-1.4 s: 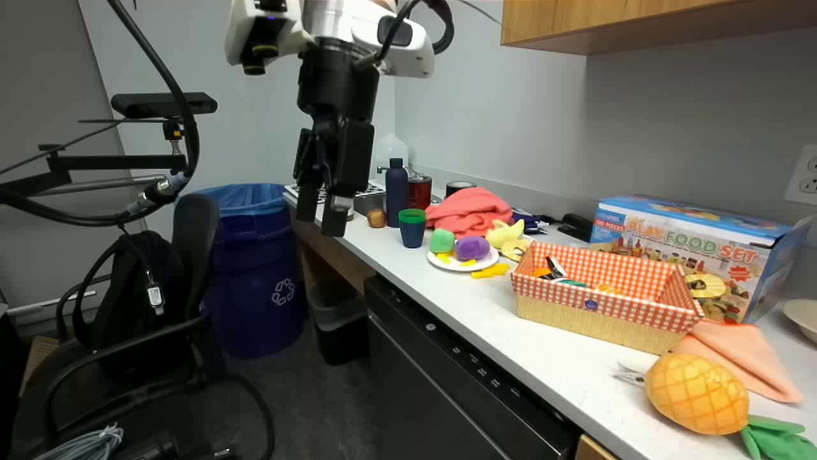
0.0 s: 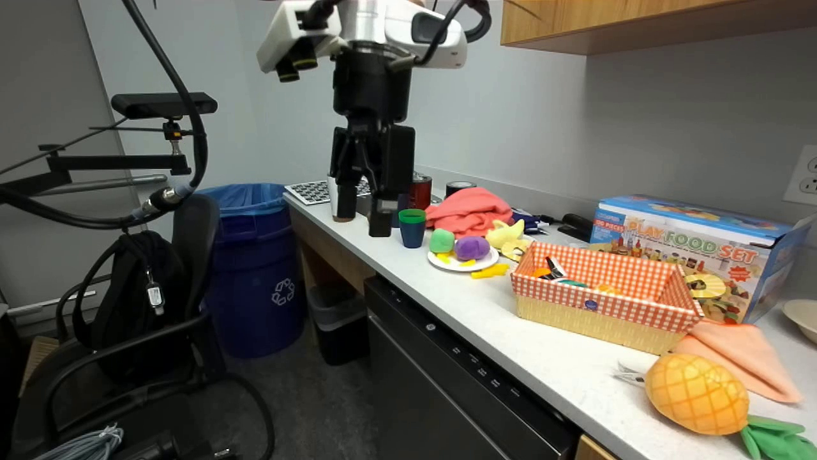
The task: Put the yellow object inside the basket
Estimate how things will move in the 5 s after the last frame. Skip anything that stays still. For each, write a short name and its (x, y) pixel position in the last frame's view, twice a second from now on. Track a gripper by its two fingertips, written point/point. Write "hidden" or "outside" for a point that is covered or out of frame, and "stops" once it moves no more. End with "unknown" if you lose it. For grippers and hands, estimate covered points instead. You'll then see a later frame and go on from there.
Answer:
yellow plush pineapple: (714, 404) (714, 404) (714, 404) (714, 404) (714, 404) (714, 404) (717, 405) (745, 411) (758, 328) (772, 245) (761, 188)
gripper: (380, 234)/(349, 218) (462, 247)/(421, 224) (525, 268)/(482, 236) (582, 290)/(539, 254) (625, 336)/(580, 293) (657, 391)/(609, 340) (699, 426)/(649, 366) (726, 422)/(689, 379) (738, 382)/(725, 369) (771, 300)/(760, 292) (720, 154)/(710, 150)

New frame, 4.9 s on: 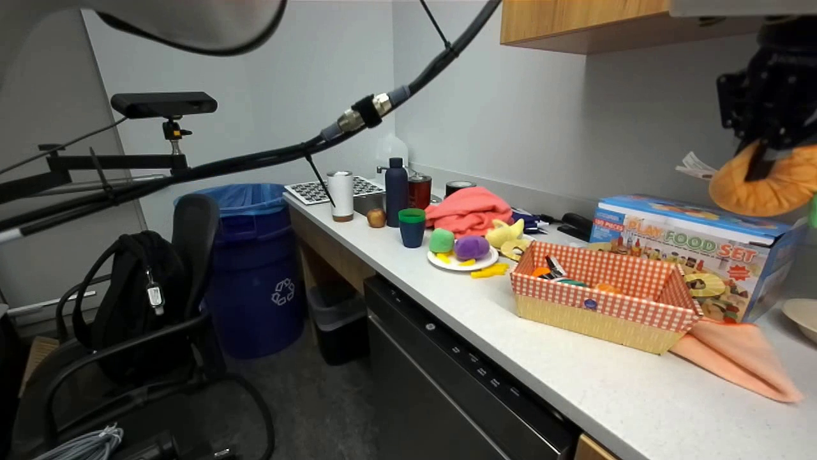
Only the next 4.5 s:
yellow plush pineapple: (781, 184) (706, 201) (630, 217) (582, 242) (581, 262) (588, 266) stops
gripper: (755, 183)/(743, 178) (619, 146)/(611, 143) (574, 194)/(568, 190) (559, 235)/(554, 232) (561, 257)/(555, 253) (578, 259)/(555, 244) (581, 246)/(544, 227) (572, 241)/(534, 219) (555, 248)/(517, 223) (551, 249)/(513, 223)

